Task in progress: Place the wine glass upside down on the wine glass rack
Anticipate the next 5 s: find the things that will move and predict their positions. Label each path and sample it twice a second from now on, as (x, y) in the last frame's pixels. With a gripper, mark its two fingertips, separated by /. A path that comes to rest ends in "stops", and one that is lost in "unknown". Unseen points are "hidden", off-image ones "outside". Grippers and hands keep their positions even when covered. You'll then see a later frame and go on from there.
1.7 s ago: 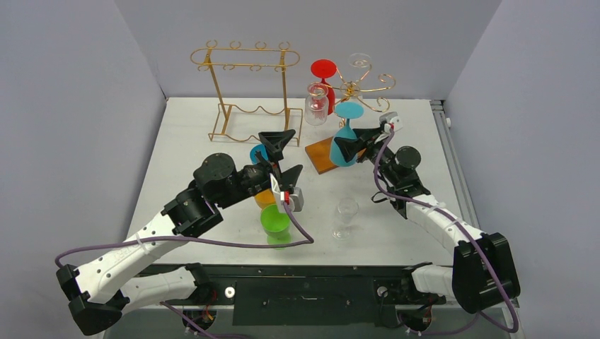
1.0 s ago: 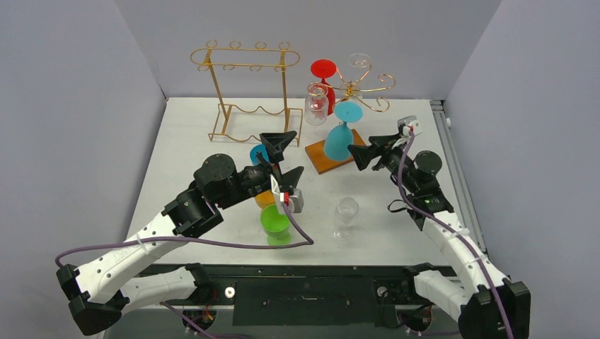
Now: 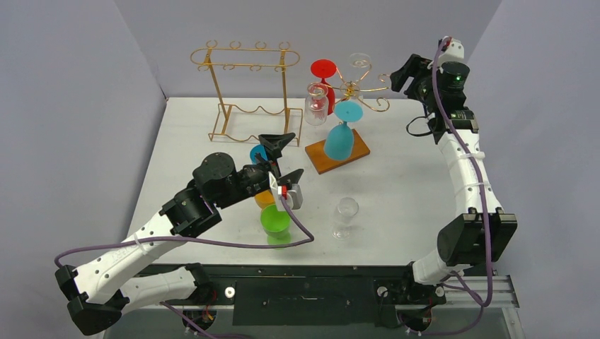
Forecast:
clear champagne flute: (356, 81) (356, 81) (356, 81) (359, 81) (365, 85) (369, 90) (372, 93) stops
robot's left gripper: (295, 135)/(303, 169) (297, 133)/(306, 164) (297, 100)/(312, 126) (320, 65)/(338, 83) (325, 79)/(341, 94) (319, 82)/(334, 97) (298, 81)/(316, 100) (277, 89)/(296, 111) (274, 94)/(293, 117) stops
robot's right gripper: (392, 75)/(413, 81) (385, 74)/(398, 81) (388, 72)/(393, 75) (391, 76)/(392, 77) (395, 80)/(397, 82) (397, 93)/(400, 94) (398, 101)/(410, 108) (402, 74)/(423, 75) (356, 97)/(372, 89) (357, 99)/(372, 86) (345, 109)/(359, 92)

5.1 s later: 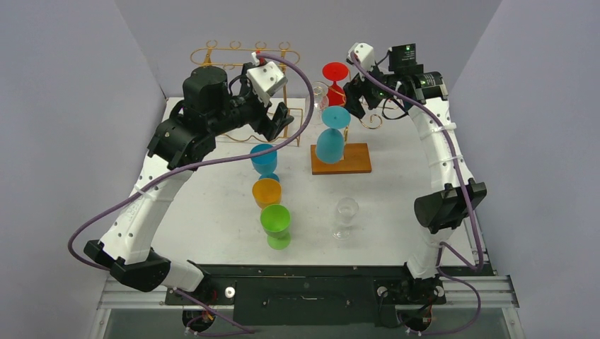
teal wine glass: (332, 137) (331, 137) (329, 136) (323, 128) (315, 116) (311, 112) stops
red wine glass: (336, 87) (336, 87) (336, 87) (342, 85) (345, 82) stops
clear stemmed goblet: (318, 102) (318, 102) (318, 99) (321, 91) (320, 83) stops
clear champagne flute: (372, 94) (372, 94) (372, 94) (376, 99) (378, 103) stops
robot's left gripper: (274, 94)/(293, 117) (274, 96)/(293, 119) (273, 98)/(292, 121) (272, 98)/(290, 121) (272, 99)/(290, 123) (269, 103)/(288, 127) (267, 103)/(287, 128) (263, 101)/(287, 129) (246, 110)/(272, 132) (236, 124)/(262, 146) (237, 127)/(262, 149)
robot's right gripper: (343, 109)/(357, 92) (340, 109)/(353, 93) (340, 108)/(353, 93) (339, 102)/(355, 91) (336, 95)/(353, 87) (334, 91)/(352, 86) (331, 92)/(354, 85) (343, 79)/(370, 71) (351, 149)/(372, 145) (350, 187)/(366, 184) (349, 204)/(362, 201)

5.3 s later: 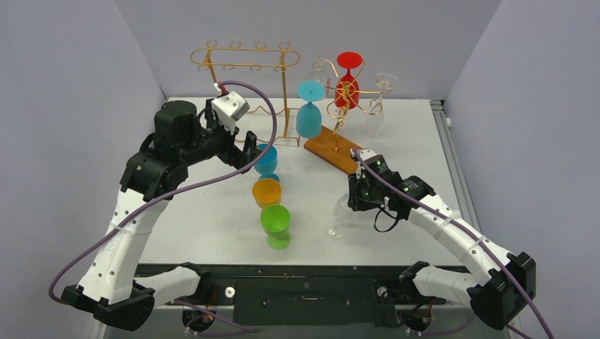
clear round wine glass: (343, 214) (338, 187) (331, 153) (322, 148) (313, 153) (303, 175) (304, 177) (310, 172) (321, 163) (341, 140) (348, 127)
robot's left gripper: (239, 130)/(264, 152) (257, 153)/(278, 170) (277, 154)/(296, 168) (289, 148)/(291, 149) (281, 133)/(283, 135) (281, 139)/(281, 142) (294, 149)/(294, 151) (300, 146)/(300, 148) (305, 138)/(304, 152) (301, 124)/(301, 158) (288, 125)/(293, 161)
robot's right gripper: (348, 205)/(354, 203) (355, 182)/(359, 181) (350, 147)/(354, 146) (340, 145)/(343, 144) (335, 166)/(349, 160) (345, 175)/(361, 165) (311, 193)/(320, 174) (301, 200)/(309, 177) (308, 191)/(317, 172) (324, 163)/(340, 151) (333, 151)/(350, 143)

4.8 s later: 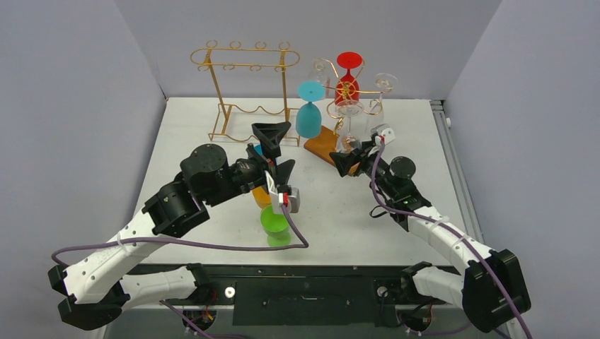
clear round wine glass: (349, 131) (347, 122) (344, 116) (338, 118) (333, 123) (333, 129) (336, 131) stops
robot's left gripper: (291, 124)/(295, 160) (287, 127)/(293, 164) (286, 127)/(292, 164) (286, 127)/(292, 164) (285, 127)/(291, 163) (283, 126)/(290, 163) (282, 127)/(289, 163) (282, 128)/(289, 164) (280, 126)/(291, 164) (267, 119)/(285, 154) (261, 123)/(280, 160)
robot's right gripper: (332, 152)/(348, 143) (332, 145)/(349, 137) (327, 133)/(343, 126) (321, 134)/(336, 126) (317, 143)/(332, 134) (319, 149)/(334, 140) (321, 149)/(336, 141) (320, 149)/(338, 140) (334, 154)/(354, 145) (370, 72)/(396, 65) (347, 92)/(367, 83)

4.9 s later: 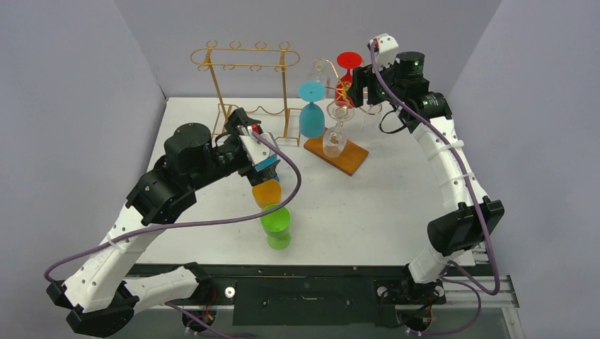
robot's right gripper: (348, 92)/(368, 84) (342, 82)/(362, 72) (338, 89)/(357, 79) (336, 89)/(354, 79) (336, 89)/(350, 82) (338, 90)/(350, 85) (337, 90)/(349, 87) (337, 91)/(349, 90) (338, 91)/(350, 90) (339, 85)/(361, 80) (328, 82)/(352, 69)

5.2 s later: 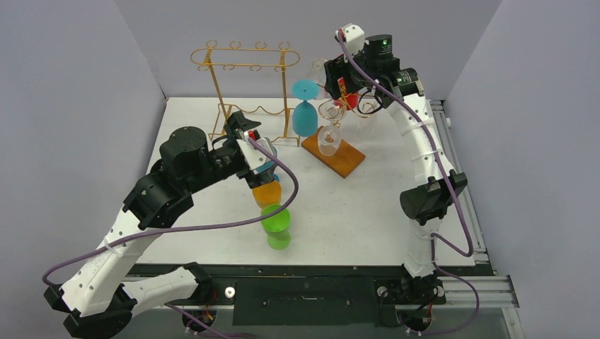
teal wine glass: (305, 111) (305, 111) (305, 110) (306, 106) (314, 98) (317, 94) stops
red wine glass: (347, 83) (347, 83) (347, 83) (352, 84) (364, 86) (368, 85) stops
clear stemmed goblet: (320, 80) (320, 80) (320, 79) (324, 77) (338, 74) stops
clear champagne flute: (370, 113) (370, 113) (370, 113) (373, 115) (381, 119) stops
clear round wine glass: (330, 131) (329, 130) (328, 130) (326, 132) (326, 124) stops
green wine glass: (277, 226) (277, 226) (277, 226) (277, 226) (277, 226) (277, 226) (277, 226) (277, 226) (277, 227) (277, 230) (291, 217)
robot's left gripper: (261, 124)/(279, 161) (258, 125)/(277, 162) (258, 125)/(277, 163) (257, 125)/(276, 163) (257, 125)/(275, 163) (257, 126)/(276, 164) (257, 129)/(276, 166) (224, 124)/(251, 146) (210, 148)/(239, 164) (214, 168)/(240, 184) (221, 175)/(244, 194)
robot's right gripper: (326, 88)/(347, 75) (324, 90)/(345, 76) (326, 91)/(340, 81) (328, 90)/(342, 82) (338, 85)/(354, 80) (338, 83)/(358, 79) (341, 83)/(367, 79) (337, 100)/(365, 93) (292, 203)/(309, 191) (279, 220)/(290, 211) (299, 205)/(301, 204)

